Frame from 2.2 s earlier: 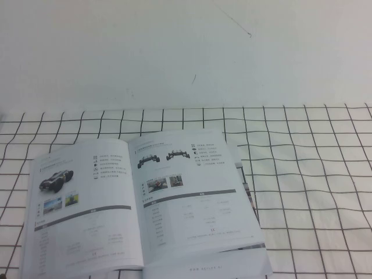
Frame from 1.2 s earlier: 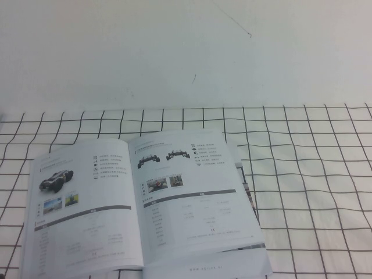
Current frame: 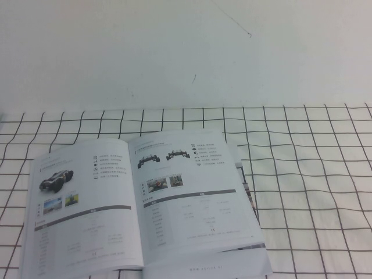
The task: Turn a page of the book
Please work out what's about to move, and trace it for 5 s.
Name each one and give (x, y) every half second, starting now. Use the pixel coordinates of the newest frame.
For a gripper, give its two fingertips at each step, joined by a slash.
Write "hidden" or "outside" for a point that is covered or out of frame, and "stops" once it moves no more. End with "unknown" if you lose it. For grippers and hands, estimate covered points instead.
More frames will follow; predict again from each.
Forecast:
robot's left gripper: outside outside (74, 150)/(74, 150) (80, 204)/(80, 204) (80, 175)/(80, 175) (85, 179)/(85, 179) (100, 180)/(100, 180) (103, 191)/(103, 191) (105, 198)/(105, 198) (105, 197)/(105, 197) (105, 205)/(105, 205)
robot's right gripper: outside outside outside (354, 195)/(354, 195) (249, 189)/(249, 189) (236, 206)/(236, 206) (269, 233)/(269, 233) (223, 186)/(223, 186) (211, 204)/(211, 204) (211, 212)/(211, 212) (217, 185)/(217, 185)

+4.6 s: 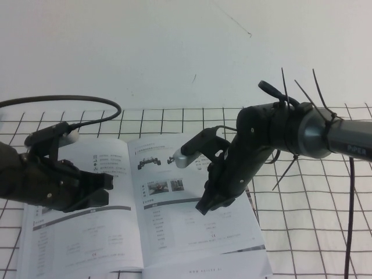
printed book page: (194, 198) (192, 198) (192, 198) (192, 197) (192, 196) (192, 196) (192, 195) (192, 195) (192, 194) stops
robot's left gripper: (105, 198)/(105, 198) (108, 205)/(108, 205) (126, 215)/(126, 215) (110, 217)/(110, 217) (107, 222)/(107, 222) (109, 224)/(109, 224) stops
robot's right gripper: (211, 213)/(211, 212) (224, 173)/(224, 173) (228, 180)/(236, 177) (223, 185)/(236, 180) (226, 189)/(241, 185) (227, 190)/(242, 186) (217, 192)/(231, 190) (211, 191)/(225, 189) (229, 202)/(243, 199) (211, 204)/(225, 202) (222, 185)/(236, 180)

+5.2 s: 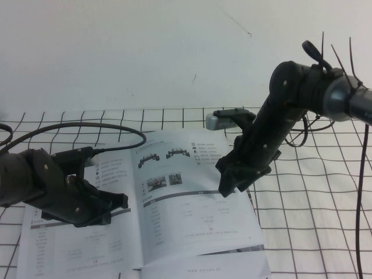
printed book page: (192, 194) (192, 194) (186, 191) (179, 188) (173, 185) (158, 179) (149, 174) (145, 173) stops
robot's left gripper: (111, 223)/(111, 223) (111, 223)/(111, 223) (111, 223)/(111, 223) (111, 222)/(111, 222) (111, 222)/(111, 222) (113, 221)/(113, 221) (113, 217)/(113, 217) (113, 216)/(113, 216) (110, 191)/(110, 191) (134, 215)/(134, 215) (159, 242)/(159, 242)
robot's right gripper: (222, 193)/(237, 189) (197, 191)/(210, 190) (231, 195)/(245, 190) (222, 200)/(236, 196) (198, 199)/(211, 199) (167, 182)/(178, 185) (148, 170)/(158, 174) (144, 169)/(153, 173) stops

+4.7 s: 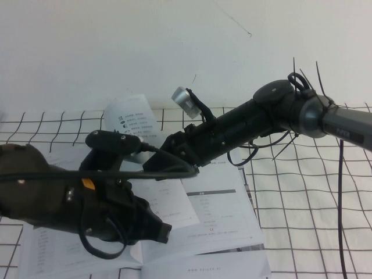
printed book page: (144, 174) (144, 174) (144, 174) (146, 172) (146, 158) (134, 153) (120, 152) (96, 160) (74, 173) (67, 189) (69, 191)
open book: (138, 205) (138, 205) (138, 205) (134, 201) (130, 196) (129, 195) (129, 194) (128, 194) (127, 193) (127, 193) (130, 192)
robot's left gripper: (155, 226)/(155, 226) (161, 252)/(161, 252) (156, 251)/(156, 251) (149, 241)/(149, 241) (142, 238)/(142, 238) (136, 232)/(136, 232) (134, 230)/(134, 230) (114, 216)/(114, 216) (108, 199)/(108, 199) (88, 187)/(88, 187) (110, 198)/(110, 198)
robot's right gripper: (145, 171)/(154, 175) (145, 171)/(154, 175) (145, 170)/(154, 175) (145, 171)/(153, 175) (135, 142)/(143, 146) (178, 127)/(189, 124) (196, 157)/(202, 155) (184, 188)/(184, 188) (182, 189)/(182, 189) (196, 191)/(196, 191) (209, 193)/(209, 193)

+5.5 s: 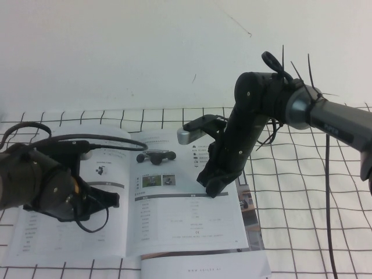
robot's left gripper: (89, 206)/(89, 206) (87, 214)/(87, 214) (38, 154)/(38, 154) outside outside outside outside outside outside outside outside
robot's right gripper: (211, 198)/(211, 198) (214, 197)/(214, 197) (261, 89)/(261, 89) (362, 60)/(362, 60) outside outside outside stops

